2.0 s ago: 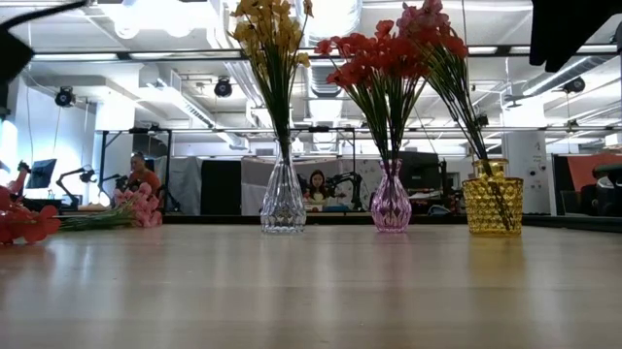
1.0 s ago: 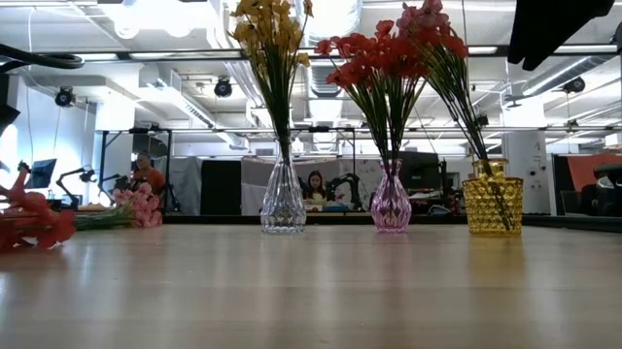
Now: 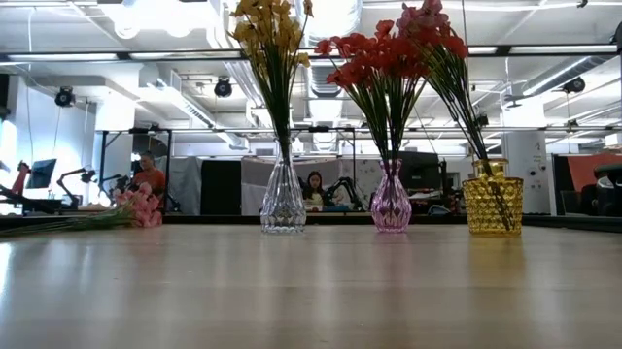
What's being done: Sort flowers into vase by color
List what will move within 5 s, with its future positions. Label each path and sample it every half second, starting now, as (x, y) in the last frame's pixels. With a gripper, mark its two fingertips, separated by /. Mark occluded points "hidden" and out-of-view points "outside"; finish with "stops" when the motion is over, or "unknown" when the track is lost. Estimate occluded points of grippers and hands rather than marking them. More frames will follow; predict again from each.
red flower bunch: hidden (250, 29) (269, 38) (282, 49) (280, 51) (289, 38) (329, 19) (367, 35) (372, 42) (374, 47) (374, 47)

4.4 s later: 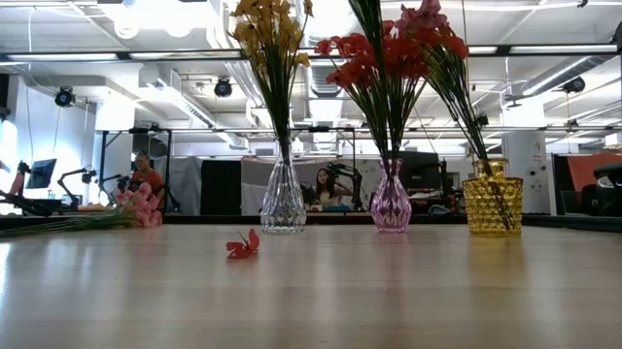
robot's right gripper: outside outside outside outside (354, 1)/(354, 1) (351, 13)/(352, 13) (350, 16)/(350, 16) (351, 21)/(351, 21) (352, 28)/(352, 28) (353, 29)/(353, 29) (354, 34)/(359, 32)

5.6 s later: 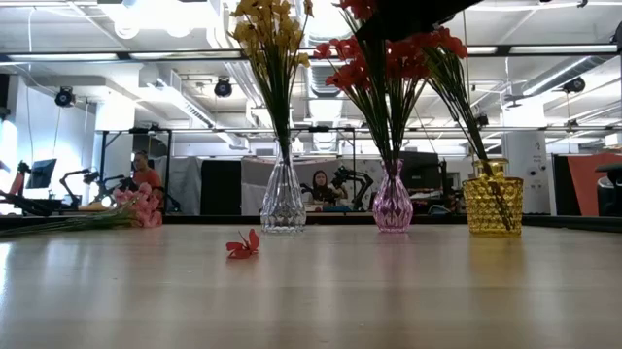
robot's right gripper: (358, 37)/(368, 35) (358, 35)/(373, 33) (359, 45)/(378, 43) (359, 52)/(381, 48) (361, 55)/(381, 50) (361, 43)/(382, 39) (364, 46)/(383, 41) (371, 61)/(389, 56) (374, 60)/(386, 57) (379, 59)/(382, 58) (380, 60)/(381, 60)

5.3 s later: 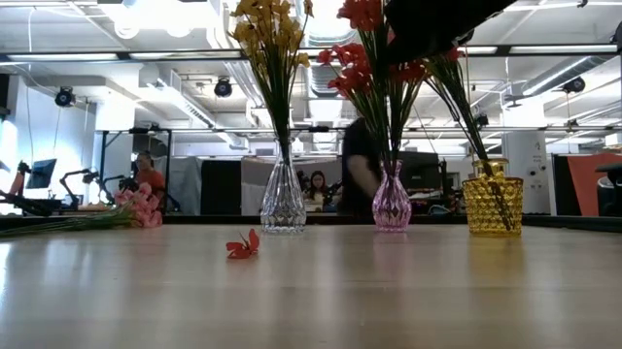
robot's right gripper: (379, 64)/(381, 64) (381, 66)/(383, 66) (387, 55)/(389, 55) (386, 60)/(388, 61) (387, 73)/(389, 74) (387, 73)/(389, 74) (387, 74)/(389, 75) (380, 71)/(394, 76) (385, 78)/(402, 86) (414, 43)/(424, 57) outside/(457, 20)

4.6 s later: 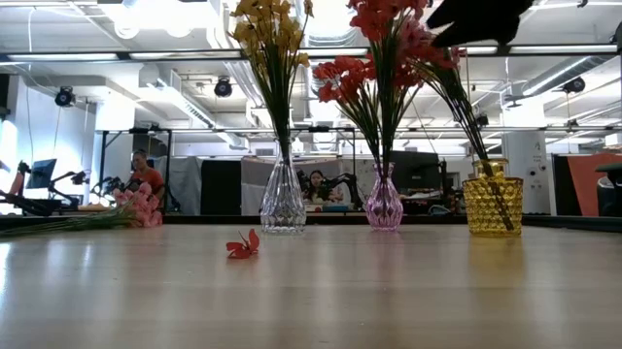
robot's left gripper: outside outside (364, 21)/(390, 12) (370, 47)/(388, 43) (370, 66)/(385, 62) (363, 24)/(381, 18) outside outside outside outside outside
robot's right gripper: (423, 32)/(430, 48) outside/(462, 22) outside/(473, 23) outside/(474, 27) outside/(471, 27) (469, 7)/(467, 30) (411, 42)/(422, 47) (394, 80)/(412, 87) (389, 105)/(407, 102) (378, 94)/(399, 94) (372, 106)/(393, 103)

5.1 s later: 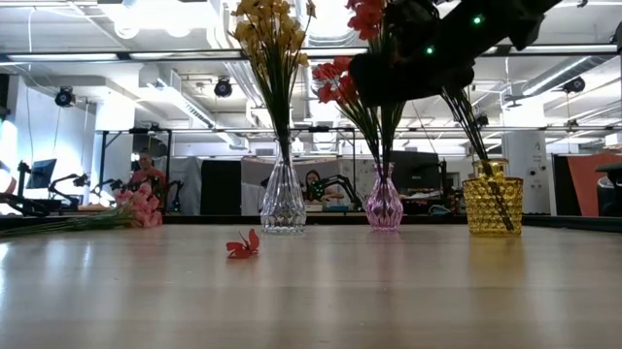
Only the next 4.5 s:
red flower bunch: (385, 66) (384, 64) (383, 61) (379, 59) (374, 67) (373, 69) (371, 73) (369, 78) (368, 84) (368, 93)
pink glass vase: (384, 201) (382, 201) (380, 200) (374, 200) stops
red flower bunch: (375, 105) (372, 105) (368, 104) (363, 102) stops
robot's right gripper: (368, 105)/(389, 101) (374, 101)/(383, 100) (379, 96)/(380, 96) (374, 97)/(375, 97) (372, 106)/(373, 106) (371, 108)/(372, 108) (372, 111)/(373, 111) (370, 122)/(371, 122) (370, 124)/(371, 124) (368, 125)/(375, 125)

